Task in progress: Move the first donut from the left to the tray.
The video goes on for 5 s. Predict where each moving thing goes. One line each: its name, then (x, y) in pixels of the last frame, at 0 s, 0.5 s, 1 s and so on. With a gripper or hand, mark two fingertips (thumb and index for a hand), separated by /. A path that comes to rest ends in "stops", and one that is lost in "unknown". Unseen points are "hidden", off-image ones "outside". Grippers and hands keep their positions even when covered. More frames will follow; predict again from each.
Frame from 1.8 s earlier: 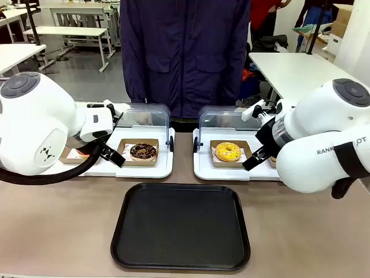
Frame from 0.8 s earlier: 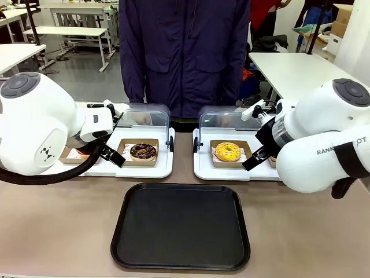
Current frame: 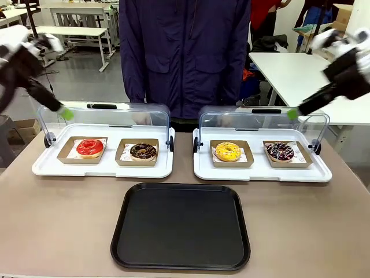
robot's left gripper: (68, 119)/(60, 108) (12, 110)/(18, 99) (21, 125)/(29, 112) (17, 119)/(25, 107) stops
robot's right gripper: (307, 106)/(292, 116) (355, 105)/(349, 115) (364, 107)/(361, 116) (362, 102)/(361, 111) (363, 104)/(362, 113) stops

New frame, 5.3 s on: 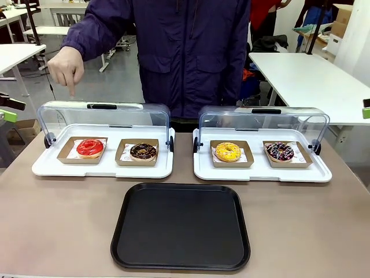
human hand: (76, 83)/(73, 96) (78, 90)/(75, 105) stops
robot's left gripper: (16, 119)/(25, 108) (16, 119)/(25, 108) (16, 119)/(25, 108) (26, 123)/(35, 108) (39, 147)/(52, 130) (41, 171)/(55, 151) (46, 172)/(60, 152) (60, 164)/(73, 146) (60, 167)/(71, 150) (68, 164)/(71, 159) (68, 163)/(68, 161)

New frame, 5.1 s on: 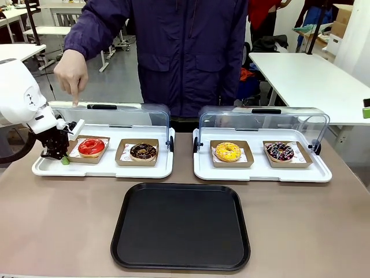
red donut in cardboard box: (86, 149) (87, 148) (90, 147) (97, 143) (113, 139) (146, 161) (159, 172) (176, 181) (187, 193) (189, 203) (188, 210)
human hand: (80, 92)/(76, 105) (81, 92)/(76, 105) (124, 99)/(119, 103) outside outside outside outside outside outside outside outside
robot's left gripper: (66, 164)/(69, 161) (68, 162)/(68, 162) (73, 160)/(73, 160) (77, 157)/(77, 157) (90, 155)/(90, 155) (122, 176)/(122, 175) (137, 191)/(137, 190) (147, 194)/(147, 194) (166, 212)/(167, 211) (172, 225)/(172, 225) (167, 229)/(167, 228)

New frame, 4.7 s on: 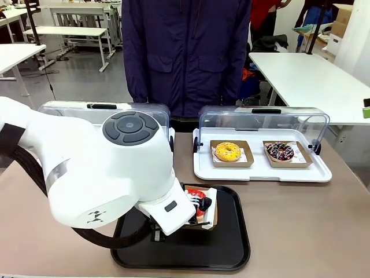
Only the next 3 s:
red donut in cardboard box: (190, 207) (187, 213) (186, 218) stops
robot's left gripper: (170, 228)/(170, 228) (167, 233)/(167, 233) (167, 242)/(168, 241) (166, 255)/(169, 229) (168, 256)/(172, 223) (158, 238)/(164, 202) (151, 235)/(159, 199)

